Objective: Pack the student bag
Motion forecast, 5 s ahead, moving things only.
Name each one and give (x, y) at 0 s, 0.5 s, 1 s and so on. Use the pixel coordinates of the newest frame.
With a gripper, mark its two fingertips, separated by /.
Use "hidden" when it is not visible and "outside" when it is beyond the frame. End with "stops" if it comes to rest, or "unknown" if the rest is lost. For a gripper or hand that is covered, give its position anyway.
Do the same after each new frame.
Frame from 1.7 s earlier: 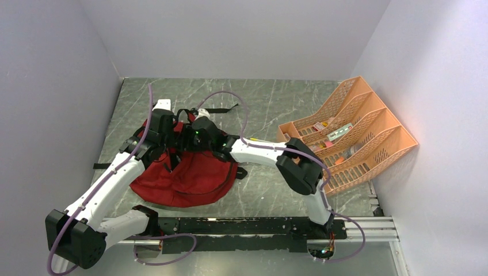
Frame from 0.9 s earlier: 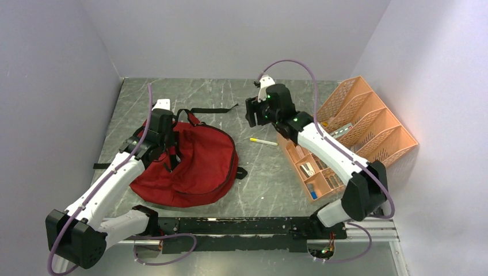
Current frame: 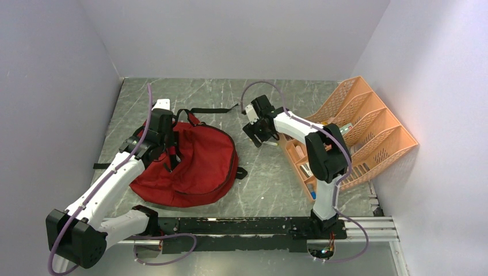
yellow and white marker: (264, 142) (263, 143) (262, 144) (259, 139) (243, 119) (199, 143) (183, 148) (177, 149) stops
robot's right gripper: (256, 145)/(267, 136) (258, 145)/(265, 138) (258, 143)/(261, 140) (259, 141)/(259, 141) (245, 109)/(245, 109) (199, 137)/(199, 137) (182, 144)/(182, 144) (177, 146)/(177, 146) (171, 142)/(173, 142) (172, 142)/(177, 142) (201, 134)/(207, 134)

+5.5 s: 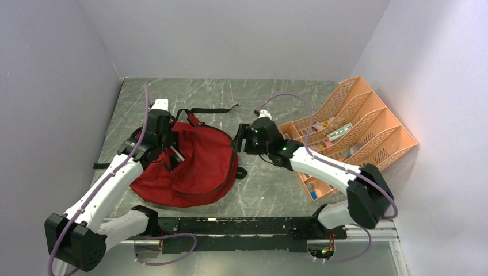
red backpack: (185, 164) (183, 163) (162, 158) (163, 145) (188, 127) (204, 148) (208, 149) stops
yellow and white marker: (175, 152) (175, 152) (157, 149) (150, 137) hidden (201, 140) hidden hidden hidden (204, 149) hidden
robot's left gripper: (166, 136)/(167, 136) (166, 135)/(167, 135) (151, 114)/(151, 114) (145, 101)/(146, 101) (169, 89)/(169, 89) (206, 119)/(206, 119) (207, 128)/(215, 130) (172, 142)/(191, 139) (164, 151)/(177, 143) (162, 152)/(162, 152) (168, 150)/(172, 146)
robot's right gripper: (231, 145)/(245, 146) (222, 150)/(223, 150) (180, 140)/(180, 140) (175, 127)/(175, 127) (222, 110)/(222, 110) (253, 151)/(253, 151) (266, 147)/(275, 147) (243, 137)/(250, 137) (242, 148)/(247, 149) (257, 161)/(261, 161) (228, 137)/(235, 133)

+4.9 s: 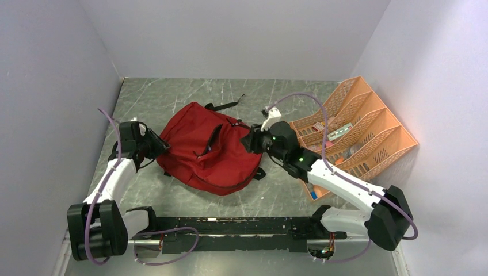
robot's left gripper: (167, 149)/(170, 146) (169, 150)/(174, 147) (171, 152)/(176, 149) (172, 152)/(177, 149) (173, 152)/(177, 150) (169, 153)/(180, 146) (184, 155)/(195, 145) (187, 155)/(196, 144) (192, 151)/(192, 151) (188, 160)/(188, 160) (189, 164)/(189, 164)
robot's right gripper: (240, 140)/(247, 138) (192, 150)/(197, 143) (193, 152)/(200, 145) (198, 157)/(204, 152) (202, 154)/(202, 154) (207, 140)/(207, 140) (205, 141)/(205, 141) (203, 142)/(203, 142) (204, 142)/(204, 142) (219, 127)/(219, 127) (207, 139)/(210, 138)

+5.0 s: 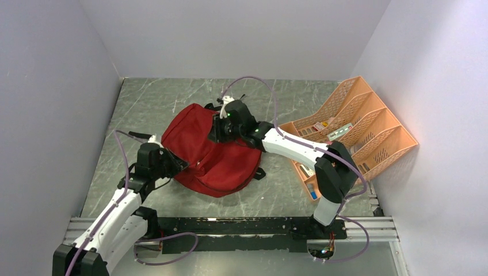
robot's right gripper: (208, 138)/(211, 137) (212, 165)/(212, 165) (212, 161)/(214, 160) (205, 160)/(213, 160) (205, 162)/(213, 163) (197, 152)/(207, 152) (203, 161)/(214, 161) (203, 165)/(212, 166) (208, 165)/(211, 165) (210, 161)/(210, 161) (205, 155)/(205, 155)

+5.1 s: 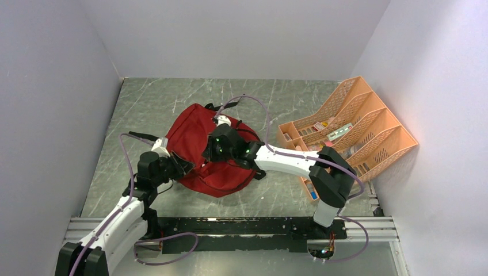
robot's left gripper: (194, 165)/(195, 165) (192, 164)/(198, 161) (187, 166)/(196, 158) (190, 162)/(197, 155) (195, 157)/(195, 157) (194, 155)/(194, 155) (195, 158)/(196, 158) (195, 159)/(196, 159) stops
robot's right gripper: (203, 154)/(203, 154) (201, 151)/(201, 151) (210, 146)/(210, 146) (209, 146)/(209, 146) (213, 144)/(213, 144) (212, 139)/(212, 139) (198, 148)/(198, 148) (197, 151)/(197, 151) (199, 149)/(206, 147) (198, 154)/(204, 152) (198, 159)/(205, 155)

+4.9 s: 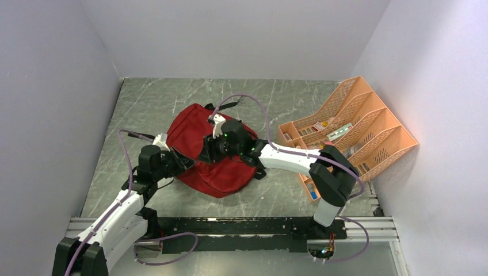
red backpack: (212, 151) (212, 151) (212, 151) (213, 151) (214, 151) (215, 151) (214, 151) (217, 147) (221, 143) (220, 145) (220, 148)
robot's left gripper: (196, 162)/(196, 162) (196, 162)/(196, 162) (196, 162)/(196, 162) (196, 159)/(197, 158) (197, 158)/(198, 158) (197, 161)/(198, 161) (197, 163)/(197, 163) (193, 164)/(193, 164) (192, 168)/(194, 167) (189, 158)/(197, 155) (191, 152)/(200, 152)
robot's right gripper: (198, 158)/(204, 154) (201, 158)/(202, 157) (206, 149)/(206, 149) (212, 144)/(212, 144) (211, 143)/(211, 143) (195, 166)/(195, 166) (201, 157)/(201, 157) (222, 134)/(222, 134) (231, 128)/(231, 128) (206, 157)/(206, 157) (221, 138)/(221, 138)

